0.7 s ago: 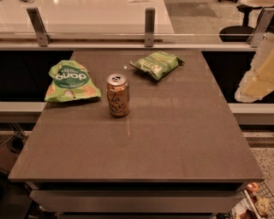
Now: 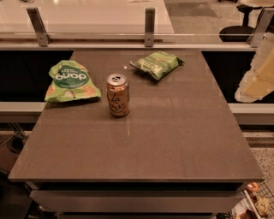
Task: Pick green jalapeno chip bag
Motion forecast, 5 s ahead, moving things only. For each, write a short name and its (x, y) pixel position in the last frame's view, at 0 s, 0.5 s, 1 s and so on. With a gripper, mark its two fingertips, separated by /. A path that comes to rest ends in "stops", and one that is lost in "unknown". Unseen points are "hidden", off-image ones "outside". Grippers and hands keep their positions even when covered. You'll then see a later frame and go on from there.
robot gripper with yellow fingers: (242, 98)/(272, 33) (242, 98)/(272, 33) (231, 90)/(264, 26) (219, 84)/(254, 18) (218, 84)/(253, 18) (220, 79)/(250, 18) (223, 75)/(247, 18) (219, 73)/(239, 19) (206, 78)/(223, 23) (194, 80)/(209, 30) (188, 78)/(202, 29)

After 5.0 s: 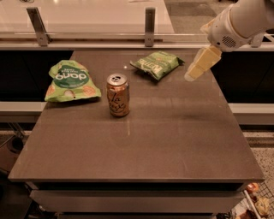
green jalapeno Kettle chip bag: (157, 65) (157, 65) (157, 65) (157, 65) (158, 65) (159, 64) (161, 64) (161, 61) (162, 59) (162, 58) (162, 55)
robot gripper with yellow fingers: (188, 78)/(202, 29) (175, 75)/(186, 31) (167, 74)/(179, 35) (163, 76)/(176, 42) (159, 77)/(173, 48) (155, 76)/(167, 50) (152, 76)/(161, 53) (152, 70)/(159, 56) (154, 67)/(158, 58) (154, 65)/(158, 58) (155, 62)/(158, 54)

